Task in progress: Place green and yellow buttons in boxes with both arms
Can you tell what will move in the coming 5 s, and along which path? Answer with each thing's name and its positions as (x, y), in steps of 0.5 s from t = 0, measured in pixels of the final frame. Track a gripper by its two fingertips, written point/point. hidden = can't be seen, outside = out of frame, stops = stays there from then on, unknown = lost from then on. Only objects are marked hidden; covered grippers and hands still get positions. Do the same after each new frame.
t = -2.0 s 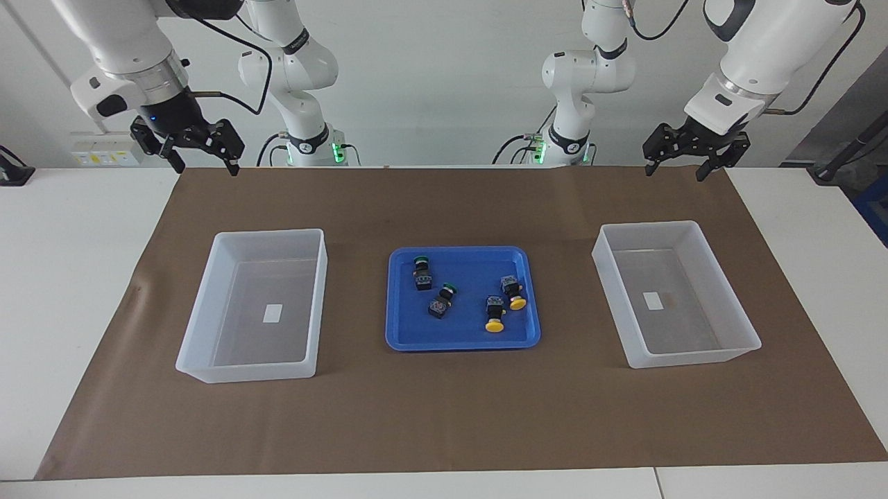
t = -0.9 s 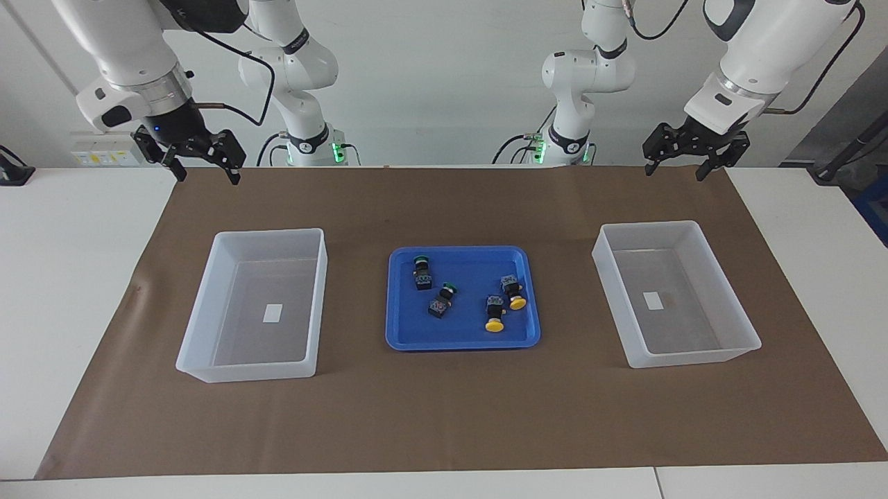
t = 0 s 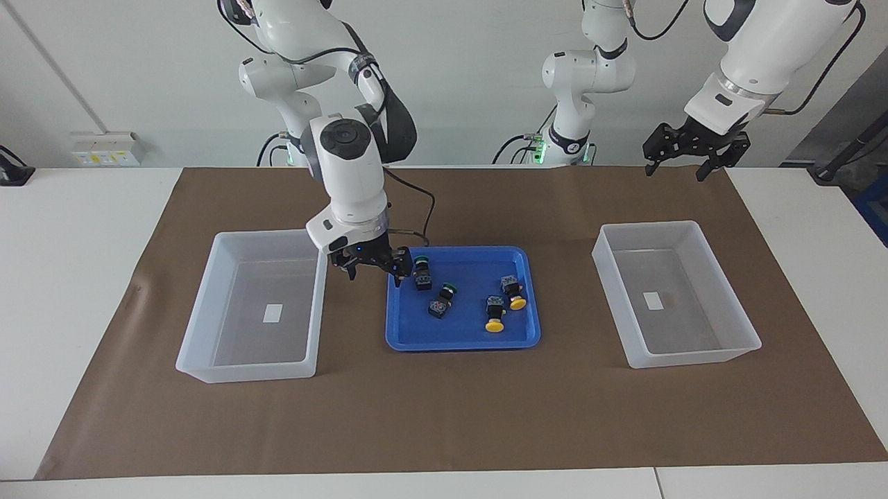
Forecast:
green push button: (443, 301) (443, 301) (443, 301) (441, 301) (439, 301) (400, 296) (297, 298) (255, 310) (246, 315) (242, 315) (250, 319)
left gripper: (351, 279)/(400, 284) (396, 291)/(444, 298) (413, 299)/(457, 303) (421, 303)/(457, 305) (426, 306)/(450, 307) (389, 299)/(411, 301) (286, 301)/(308, 303) (244, 313)/(266, 316) (235, 317)/(257, 320) (231, 317)/(253, 320) (225, 316)/(269, 316)
right gripper: (648, 175)/(699, 180) (648, 175)/(699, 180) (648, 175)/(699, 180) (648, 175)/(699, 180) (648, 175)/(699, 180) (648, 175)/(699, 180) (648, 175)/(699, 180) (640, 173)/(691, 179) (595, 196)/(648, 204) (524, 254)/(571, 263) (484, 294)/(530, 304)

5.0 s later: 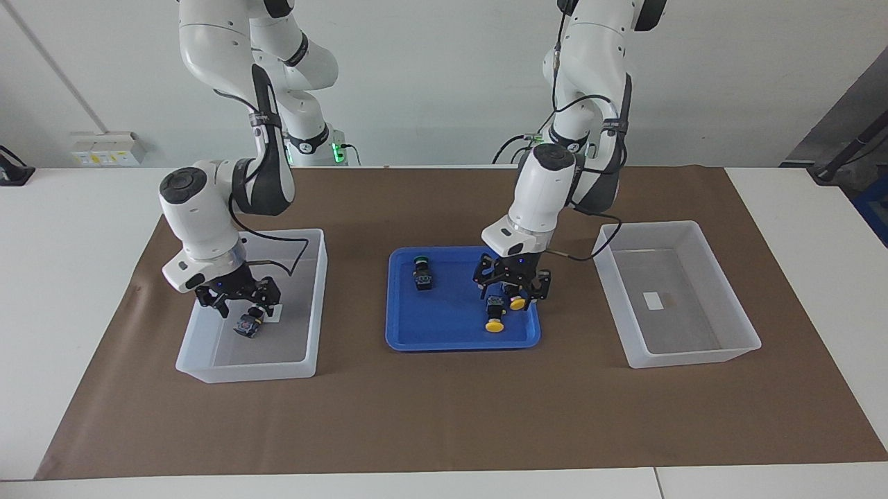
green push button: (422, 273) (422, 273) (422, 273) (422, 273) (422, 273) (426, 273) (419, 272) (321, 265) (286, 274) (279, 285) (282, 295)
yellow push button: (494, 315) (494, 315) (501, 311) (551, 296) (649, 283) (694, 290) (688, 312) (673, 330) stops
left gripper: (225, 316)/(271, 316) (259, 291)/(307, 290) (318, 275)/(365, 272) (377, 279)/(422, 275) (414, 286)/(451, 281) (417, 282)/(440, 279) (410, 279)/(431, 276) (312, 272)/(334, 269) (276, 280)/(298, 277) (269, 291)/(290, 289) (250, 286)/(283, 284)
right gripper: (481, 297)/(527, 306) (475, 313)/(512, 320) (490, 311)/(512, 314) (540, 295)/(562, 299) (638, 283)/(660, 286) (683, 292)/(707, 294) (677, 313)/(700, 316) (664, 336)/(697, 338) (620, 325)/(662, 327) (561, 307)/(606, 310) (518, 297)/(562, 299)

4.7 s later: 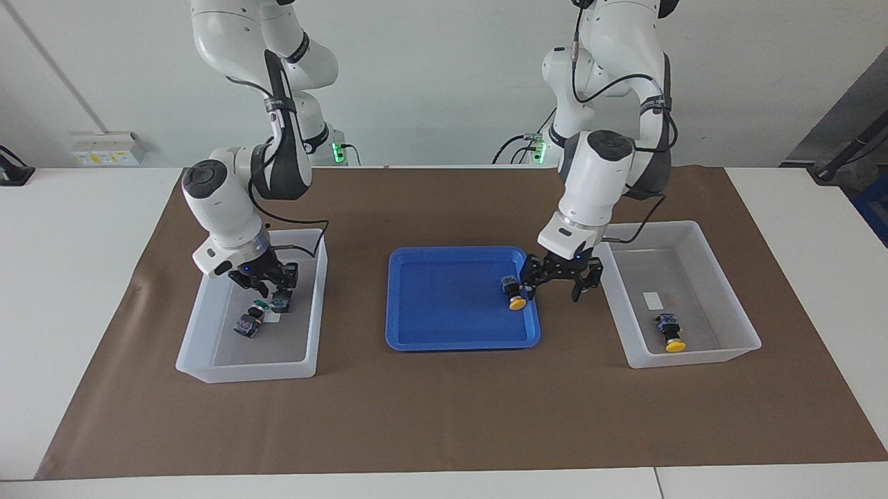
yellow push button: (513, 292) (513, 292) (513, 292) (516, 289) (550, 279) (625, 275) (667, 285) (662, 295) (655, 302) stops
left gripper: (264, 295)/(290, 292) (238, 277)/(277, 276) (212, 259)/(264, 259) (182, 209)/(237, 210) (171, 186)/(227, 189) stops
right gripper: (529, 299)/(574, 302) (508, 295)/(550, 295) (487, 290)/(525, 289) (504, 286)/(524, 283) (537, 276)/(558, 272) (610, 271)/(633, 267) (653, 281)/(675, 276) (648, 290)/(671, 286) (640, 294)/(667, 292) (652, 283)/(695, 285) (634, 240)/(682, 244)

